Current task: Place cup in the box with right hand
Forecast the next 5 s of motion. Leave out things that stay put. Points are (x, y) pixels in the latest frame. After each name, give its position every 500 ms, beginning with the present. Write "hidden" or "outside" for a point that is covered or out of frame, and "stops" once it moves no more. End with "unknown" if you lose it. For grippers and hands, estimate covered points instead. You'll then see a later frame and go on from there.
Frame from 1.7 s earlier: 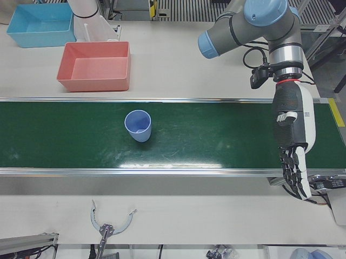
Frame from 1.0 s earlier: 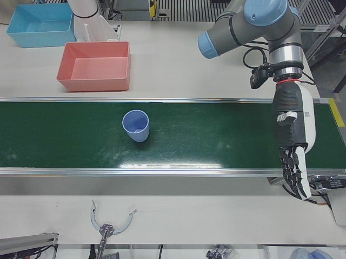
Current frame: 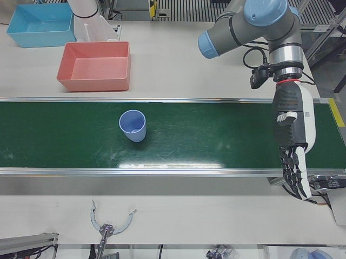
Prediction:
blue plastic cup: (133, 126) (130, 126) (128, 126) (126, 126) (125, 126) (123, 126) (121, 126) (119, 125) (117, 125) (115, 125) (113, 125)

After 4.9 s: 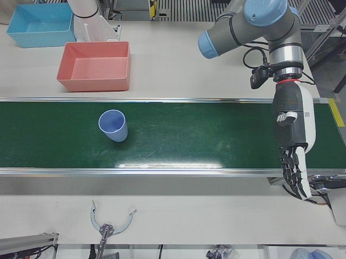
blue plastic cup: (114, 125) (112, 125) (110, 125) (108, 125) (106, 125) (104, 125) (103, 125) (101, 125) (98, 125) (96, 125) (95, 125)

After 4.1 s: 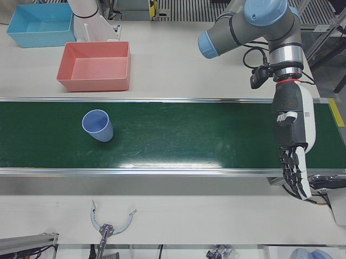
blue plastic cup: (98, 125) (96, 125) (94, 125) (92, 125) (91, 125) (89, 125) (87, 125) (85, 125) (83, 125) (81, 125) (79, 125)

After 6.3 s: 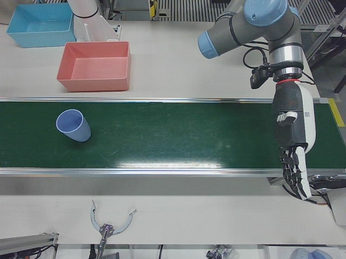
blue plastic cup: (74, 125) (72, 125) (70, 125) (68, 125) (66, 125) (64, 125) (62, 125) (60, 125) (58, 125) (56, 125) (54, 125)

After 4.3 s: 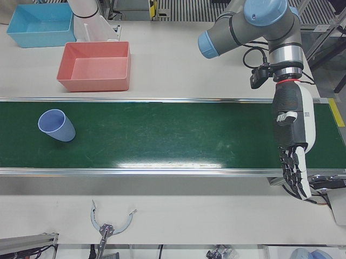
blue plastic cup: (57, 125) (55, 125) (53, 125) (51, 125) (50, 125) (48, 125) (46, 125) (44, 125) (42, 125) (40, 125) (38, 125)

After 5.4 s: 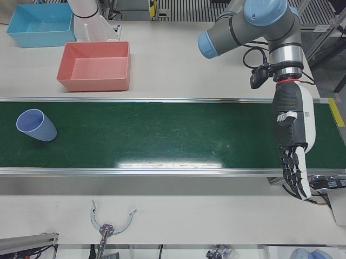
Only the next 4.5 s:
blue plastic cup: (37, 125) (35, 125) (33, 125) (31, 125) (29, 125) (27, 125) (25, 125) (23, 125) (21, 125) (20, 125)

